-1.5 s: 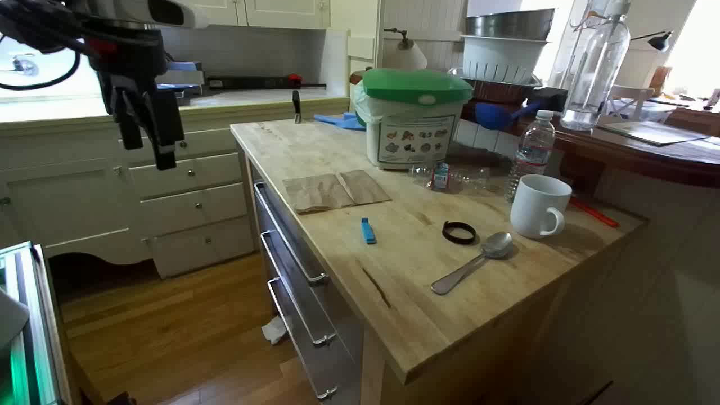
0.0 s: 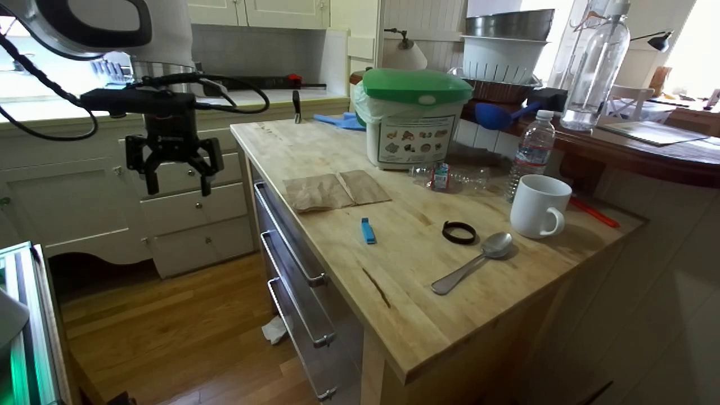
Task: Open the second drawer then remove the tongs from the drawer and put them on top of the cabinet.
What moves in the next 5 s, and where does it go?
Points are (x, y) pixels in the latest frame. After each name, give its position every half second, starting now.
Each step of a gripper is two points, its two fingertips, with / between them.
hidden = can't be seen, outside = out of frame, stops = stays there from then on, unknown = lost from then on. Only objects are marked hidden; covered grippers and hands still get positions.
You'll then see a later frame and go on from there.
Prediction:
gripper: (206, 196)/(157, 195) (199, 200)/(152, 204) (199, 202)/(152, 206) (212, 199)/(173, 211) (208, 224)/(171, 239) (209, 249)/(173, 266) (217, 268)/(180, 283) (238, 252)/(210, 274) (236, 271)/(208, 292) (244, 257)/(222, 280) (251, 245)/(235, 270)

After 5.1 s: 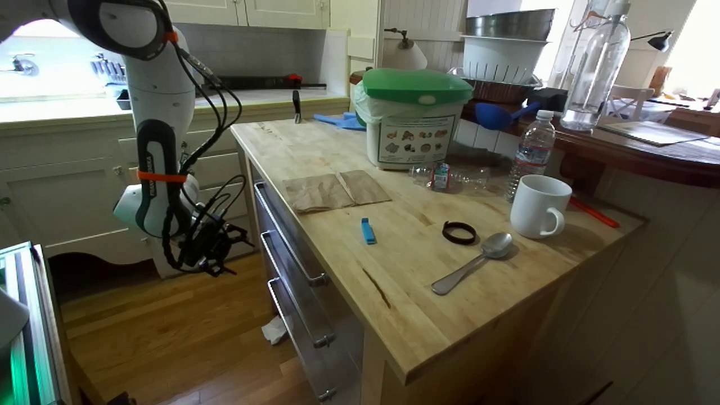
stainless steel drawer: (312, 299) (312, 299) (312, 299) (312, 299) (312, 299) (311, 299) (299, 302) (281, 307) (259, 313) (244, 317) (237, 319)
black and silver tongs: hidden hidden hidden hidden hidden hidden hidden (263, 250) (244, 257) (229, 263) (222, 264)
gripper: (253, 245)/(236, 271) (264, 249)/(248, 273) (271, 253)/(254, 277) (277, 264)/(259, 287) (280, 267)/(261, 289) (281, 269)/(259, 290) (268, 274)/(245, 294) (219, 286)/(189, 306) (161, 260)/(130, 286) (206, 223)/(184, 250) (249, 216)/(229, 241)

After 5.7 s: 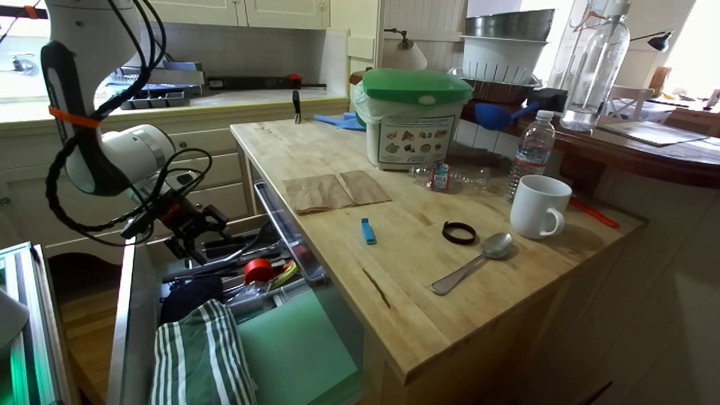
gripper: (232, 241)/(207, 261) (226, 249)/(203, 261) (220, 260)/(202, 260) (221, 260)/(204, 258) (222, 261)/(211, 253) (228, 270)/(218, 258) (233, 268)/(224, 256) (232, 275)/(224, 262) (232, 277)/(227, 268) (232, 277)/(230, 273) (224, 263)/(224, 263)

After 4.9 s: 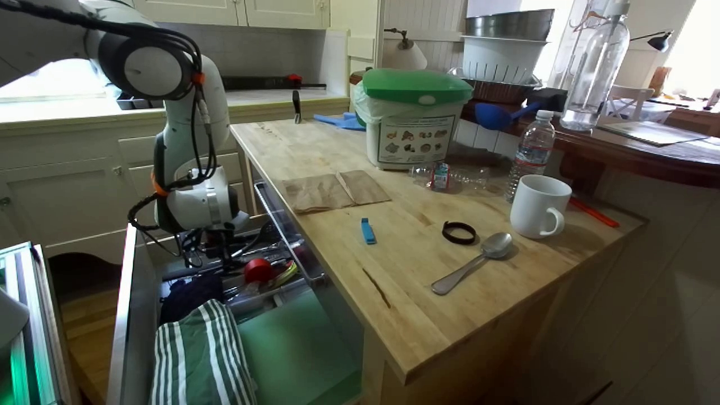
gripper: (228, 270)/(228, 270) (212, 249)/(212, 249) (218, 258)/(212, 251) (229, 271)/(219, 258) (230, 275)/(220, 261) (228, 277)/(221, 265) (224, 280)/(222, 276) (225, 277)/(225, 277) (224, 271)/(221, 266) (225, 270)/(216, 258) (241, 267)/(233, 254)

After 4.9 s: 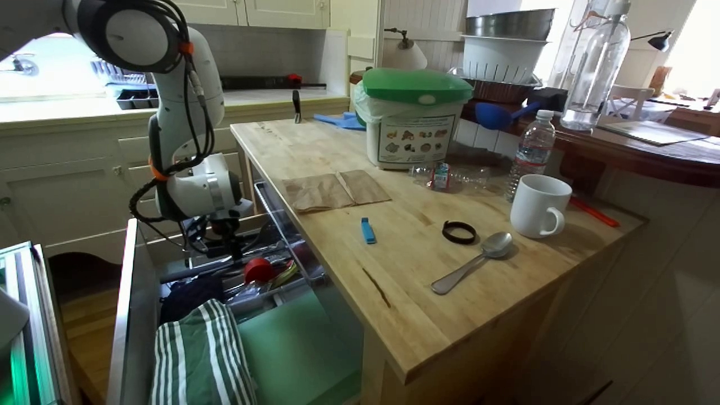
black and silver tongs: (225, 264) (225, 264) (226, 265) (227, 267) (229, 267) (228, 263) (220, 253) (202, 239) (190, 224) (191, 198) (198, 178)
gripper: (240, 267)/(232, 254) (236, 270)/(230, 258) (237, 274)/(235, 262) (240, 279)/(240, 266) (240, 278)/(241, 272) (241, 275)/(241, 274) (232, 253)/(232, 252) (204, 251)/(204, 250) (200, 233)/(199, 232) (196, 210)/(195, 210) (209, 174)/(208, 174)

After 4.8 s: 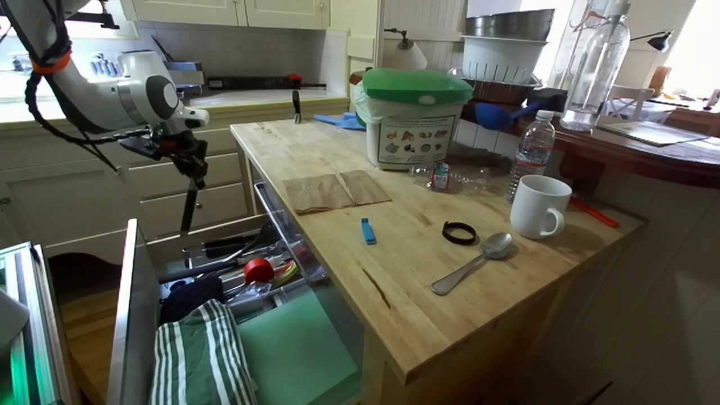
black and silver tongs: (195, 183) (202, 170) (199, 169) (207, 154) (213, 123) (220, 102) (225, 89) (248, 67) (272, 61) (291, 71) (304, 93)
gripper: (202, 187)/(201, 187) (211, 171)/(210, 171) (205, 171)/(204, 170) (219, 148)/(218, 147) (226, 115)/(225, 114) (234, 92)/(233, 91) (237, 84)/(237, 83) (259, 57)/(259, 55) (287, 69)/(287, 68) (303, 72)/(303, 70) (315, 102)/(315, 101)

